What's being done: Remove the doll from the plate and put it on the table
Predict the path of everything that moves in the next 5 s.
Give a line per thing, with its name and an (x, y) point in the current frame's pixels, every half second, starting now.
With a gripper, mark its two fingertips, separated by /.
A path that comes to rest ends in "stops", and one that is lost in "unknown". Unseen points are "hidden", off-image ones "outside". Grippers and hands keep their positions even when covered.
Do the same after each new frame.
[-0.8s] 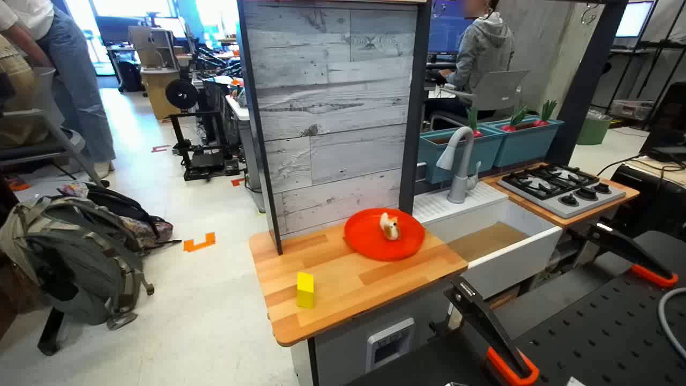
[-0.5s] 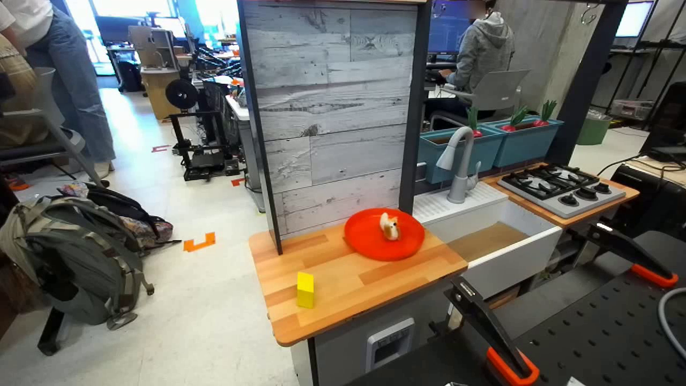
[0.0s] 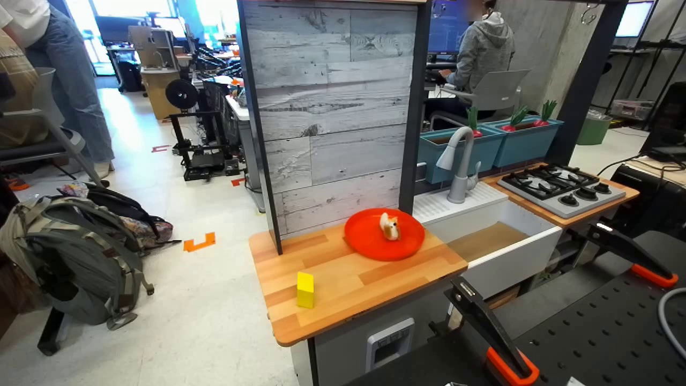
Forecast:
small white and brown plush doll: (389, 226) (389, 226) (389, 226) (388, 226) (388, 225) (388, 225) (391, 225) (386, 218) (382, 212) (374, 217) (354, 219)
gripper: outside (595, 68)/(557, 61) (480, 154)/(441, 156) (435, 199)/(398, 201) (427, 225)/(390, 228) (422, 231)/(388, 234) (406, 235)/(392, 237) (388, 227)/(388, 227) (387, 221)/(387, 221) (379, 213)/(379, 213) (360, 214)/(360, 214)

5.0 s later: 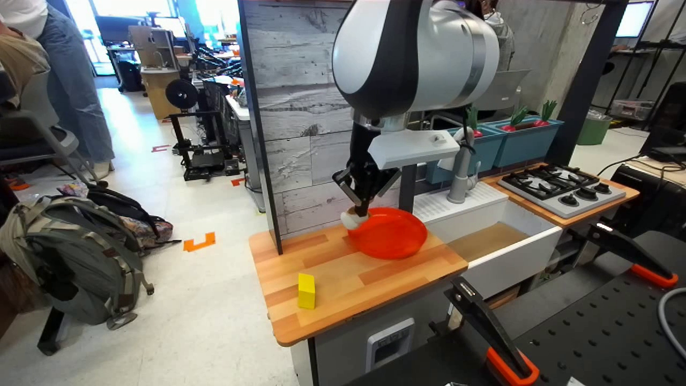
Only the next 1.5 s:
small white and brown plush doll: (354, 219) (341, 230) (338, 246) (347, 259)
gripper: (360, 214)/(360, 214) (347, 225)/(346, 225) (342, 241)/(341, 241) (352, 242)/(332, 251)

